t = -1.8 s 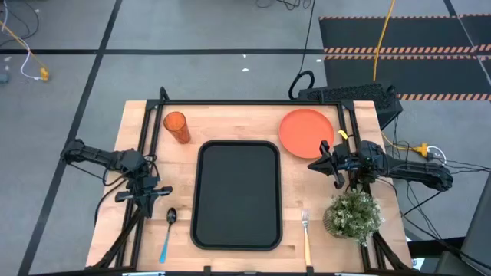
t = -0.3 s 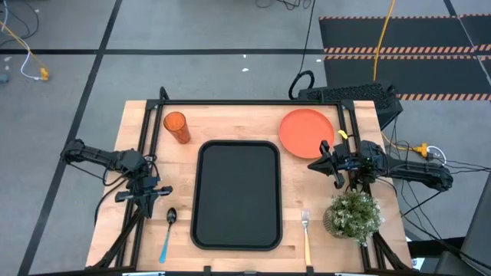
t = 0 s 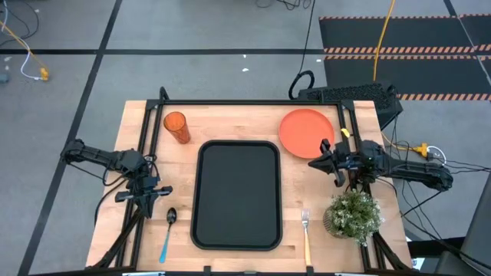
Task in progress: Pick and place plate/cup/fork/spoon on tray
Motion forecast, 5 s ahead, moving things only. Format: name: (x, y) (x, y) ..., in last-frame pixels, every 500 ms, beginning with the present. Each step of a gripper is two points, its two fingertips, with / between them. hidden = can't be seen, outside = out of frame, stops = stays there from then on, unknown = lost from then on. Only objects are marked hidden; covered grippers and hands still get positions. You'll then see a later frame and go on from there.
orange plate: (306, 133) (306, 133) (306, 133) (306, 133) (306, 133) (307, 133) (309, 129) (284, 142) (252, 159) (235, 174) (237, 176)
robot's right gripper: (307, 165)/(307, 165) (311, 150)/(311, 150) (347, 106)/(347, 106) (287, 105)/(288, 103) (285, 133)/(286, 132) (287, 147)/(291, 141) (292, 149)/(295, 144) (284, 148)/(284, 148) (265, 182)/(265, 181) (250, 197)/(250, 197) (249, 200)/(248, 198)

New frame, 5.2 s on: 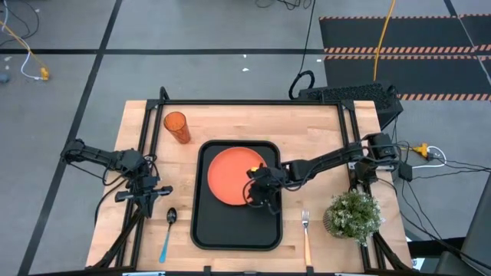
robot's left gripper: (149, 219)/(147, 219) (149, 219)/(147, 219) (148, 219)/(146, 219) (150, 218)/(148, 218) (171, 186)/(170, 187) (179, 173)/(178, 175) (177, 131)/(177, 132) stops
robot's right gripper: (247, 203)/(245, 198) (252, 182)/(250, 172) (263, 176)/(262, 165) (264, 176)/(264, 165) (263, 175)/(263, 165) (268, 168)/(271, 159) (275, 171)/(279, 165) (274, 163)/(277, 158) (276, 157)/(276, 156) (275, 179)/(280, 171) (278, 193)/(284, 187)

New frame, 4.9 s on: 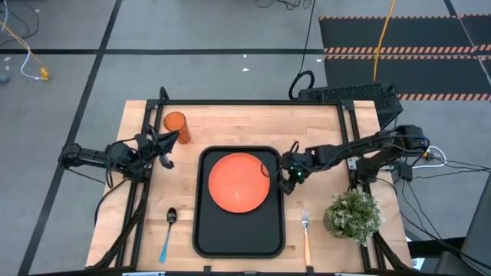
orange plate: (239, 182) (239, 182) (239, 182) (238, 182) (221, 189) (221, 188) (230, 212) (239, 227) (239, 214) (240, 207) (240, 206)
black tray: (239, 202) (239, 202) (239, 202) (238, 202) (231, 209) (234, 207) (248, 216) (257, 218) (255, 203) (255, 197) (256, 196)
peach-handled fork: (307, 238) (307, 238) (307, 238) (307, 238) (307, 238) (307, 238) (317, 239) (326, 240) stops
robot's right gripper: (279, 190)/(286, 183) (280, 210)/(287, 205) (277, 221)/(284, 217) (278, 220)/(282, 216) (275, 204)/(275, 204) (282, 194)/(282, 193) (280, 182)/(280, 180) (275, 171)/(275, 170) (274, 156)/(274, 156) (273, 152)/(273, 152) (271, 150)/(271, 150)

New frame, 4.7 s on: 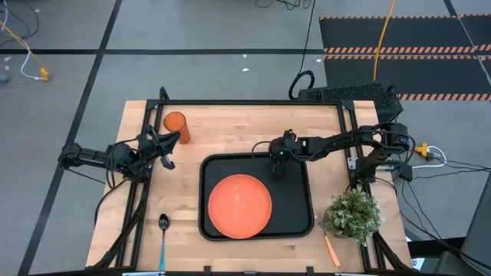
orange plate: (240, 206) (240, 206) (241, 205) (241, 205) (242, 205) (247, 219) (246, 227) stops
black tray: (255, 196) (256, 195) (257, 194) (257, 194) (256, 194) (258, 206) (254, 211) stops
peach-handled fork: (328, 241) (328, 241) (328, 241) (328, 241) (326, 240) (314, 234) stops
robot's right gripper: (271, 150)/(271, 150) (269, 152)/(269, 152) (300, 169)/(304, 161) (304, 179)/(308, 169) (300, 172)/(305, 167) (294, 171)/(297, 168) (285, 169)/(287, 167) (289, 163)/(290, 163) (289, 163)/(289, 162) (285, 165)/(287, 162) (261, 157)/(260, 150)

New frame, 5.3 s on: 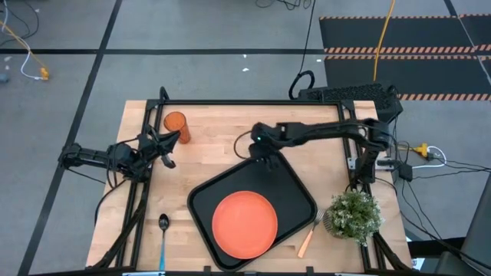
orange plate: (245, 225) (245, 221) (245, 219) (241, 216) (233, 209) (224, 203) (223, 199) (228, 199) stops
black tray: (252, 209) (251, 206) (250, 205) (248, 203) (243, 197) (238, 192) (238, 190) (245, 191) stops
robot's right gripper: (254, 159)/(252, 152) (255, 161)/(253, 154) (257, 155)/(257, 154) (247, 147)/(245, 138) (252, 155)/(251, 147) (256, 142)/(256, 141) (271, 149)/(271, 149) (280, 152)/(280, 152) (278, 152)/(278, 152) (266, 144)/(268, 138) (221, 149)/(221, 141)

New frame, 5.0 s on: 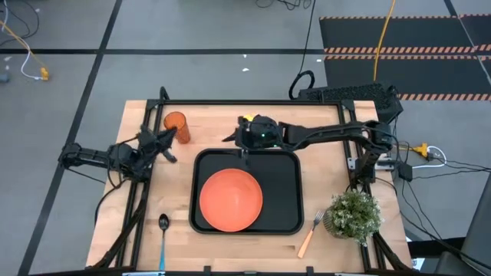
orange cup: (177, 127) (177, 127) (177, 127) (177, 127) (177, 127) (177, 127) (185, 116) (234, 128) (258, 142) (266, 149) hidden
robot's left gripper: (175, 125)/(176, 126) (169, 121)/(171, 122) (173, 134)/(174, 135) (178, 134)/(180, 135) (169, 125)/(179, 134) (181, 129)/(187, 136) (188, 125)/(188, 125) (237, 129)/(237, 129) (259, 153)/(259, 154) (259, 161)/(259, 162) (257, 169)/(257, 170)
robot's right gripper: (221, 149)/(221, 141) (222, 153)/(221, 145) (222, 149)/(221, 141) (230, 152)/(229, 143) (249, 148)/(248, 139) (267, 134)/(268, 125) (281, 128)/(283, 119) (293, 121)/(297, 113) (314, 117)/(319, 109) (315, 117)/(320, 110) (310, 119)/(314, 111)

